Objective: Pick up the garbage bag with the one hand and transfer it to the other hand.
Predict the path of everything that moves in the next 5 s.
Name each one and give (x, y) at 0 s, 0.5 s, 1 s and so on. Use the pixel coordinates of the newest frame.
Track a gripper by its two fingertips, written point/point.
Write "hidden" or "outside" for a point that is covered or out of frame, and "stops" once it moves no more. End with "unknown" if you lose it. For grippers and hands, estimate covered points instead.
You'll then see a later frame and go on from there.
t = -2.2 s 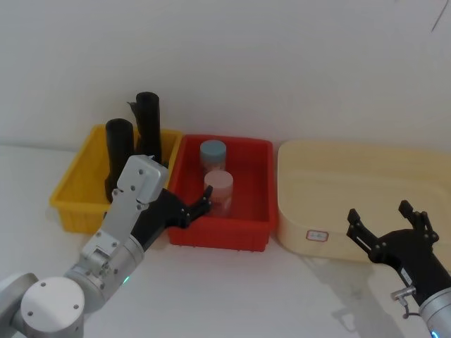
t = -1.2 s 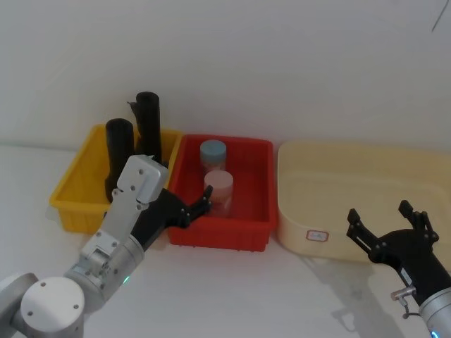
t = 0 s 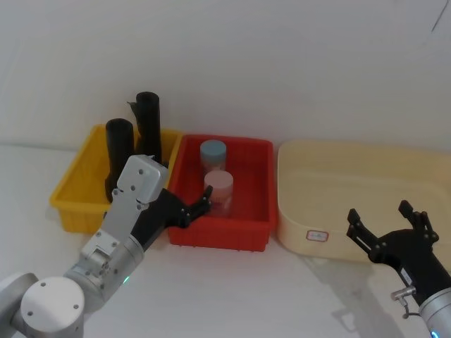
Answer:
robot's right gripper: (352, 209)/(401, 200) (352, 209)/(401, 200) (351, 209)/(401, 200) (349, 204)/(397, 194) (339, 188)/(385, 174) (319, 174)/(362, 156) (289, 167)/(329, 145) (267, 163)/(304, 138) (248, 162)/(283, 136) (235, 161)/(268, 137) (217, 164)/(250, 142)

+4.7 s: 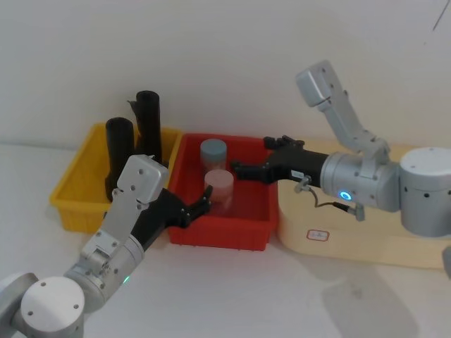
pink-lidded toothpick jar: (218, 193) (218, 193) (218, 193) (218, 193) (218, 193) (218, 192) (218, 192) (220, 191) (222, 185) (239, 163) (290, 149)
robot's right gripper: (228, 161)/(261, 139) (209, 167)/(241, 146) (198, 175)/(229, 155) (198, 178)/(228, 159) (198, 183)/(228, 163) (198, 187)/(227, 167) (200, 187)/(227, 169) (204, 185)/(223, 172) (205, 180)/(224, 168) (220, 148)/(242, 135) (267, 117)/(293, 105)

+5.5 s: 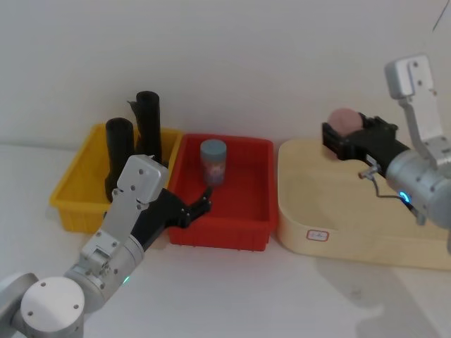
pink-lidded toothpick jar: (341, 134) (354, 173) (365, 198) (372, 199) (377, 199) stops
robot's left gripper: (170, 167)/(211, 193) (170, 167)/(211, 193) (170, 167)/(211, 193) (165, 144)/(208, 169) (124, 81)/(173, 102) (77, 73)/(126, 91) (80, 118)/(123, 136) (85, 156)/(124, 174) (94, 160)/(132, 178) (104, 155)/(142, 172) (100, 154)/(139, 168)
robot's right gripper: (324, 124)/(354, 114) (354, 154)/(383, 148) (345, 162)/(384, 155) (341, 165)/(383, 157) stops

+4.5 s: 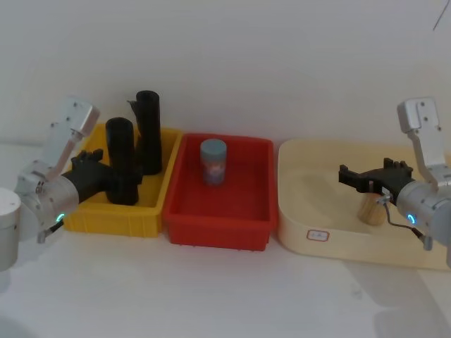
black garbage bag roll: (121, 162) (121, 162) (121, 162) (116, 160) (106, 160) (106, 160) (106, 159) (105, 157) (102, 143) (110, 115) (136, 95)
robot's left gripper: (104, 155)/(142, 172) (100, 154)/(139, 168) (106, 157)/(143, 172) (100, 159)/(136, 174) (104, 162)/(127, 172) (105, 163)/(123, 171) (106, 164)/(122, 170) (105, 164)/(122, 171) (103, 149)/(120, 156) (106, 116)/(122, 124) (140, 100)/(154, 110)
robot's right gripper: (341, 166)/(382, 158) (341, 166)/(382, 158) (341, 166)/(382, 158) (341, 166)/(382, 158) (341, 166)/(382, 158) (341, 166)/(382, 158) (341, 166)/(382, 158) (341, 166)/(382, 158) (341, 166)/(382, 158) (341, 165)/(382, 157) (337, 140)/(378, 130)

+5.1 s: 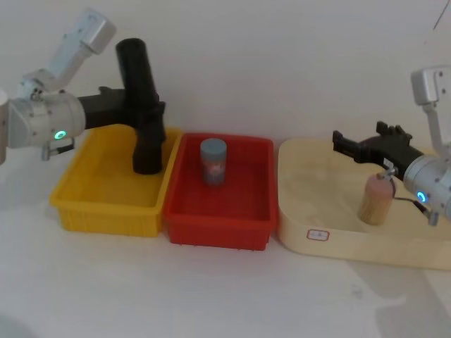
black garbage bag roll: (141, 92) (191, 89) (228, 88) (252, 89) (265, 98) (274, 101) (278, 105) (279, 109) (278, 111) (276, 112) (281, 110)
robot's left gripper: (147, 100)/(161, 110) (200, 97)/(212, 108) (238, 95)/(248, 108) (260, 98)/(270, 111) (272, 108)/(282, 122) (281, 109)/(290, 123) (285, 114)/(294, 128) (286, 118)/(295, 132) (285, 120)/(294, 134) (282, 121)/(291, 135) (285, 119)/(295, 133)
robot's right gripper: (335, 132)/(376, 122) (319, 101)/(358, 88) (310, 93)/(347, 77) (302, 91)/(336, 73) (297, 87)/(329, 67) (289, 85)/(319, 65) (279, 83)/(309, 61) (270, 85)/(299, 61) (264, 87)/(292, 64) (258, 87)/(286, 64) (251, 88)/(279, 64)

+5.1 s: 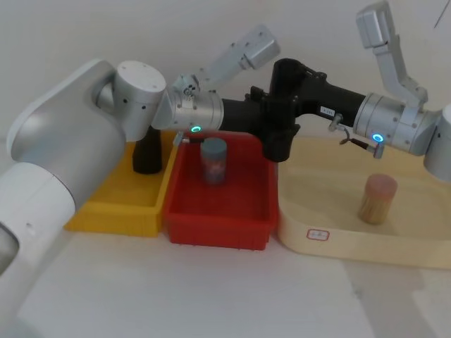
robot's right gripper: (251, 88)/(278, 64) (250, 86)/(277, 63) (252, 83)/(275, 63) (253, 81)/(273, 64) (255, 80)/(272, 65) (255, 79)/(271, 66) (255, 79)/(271, 66) (255, 79)/(271, 66) (256, 79)/(271, 66) (259, 78)/(274, 64) (262, 77)/(277, 64)

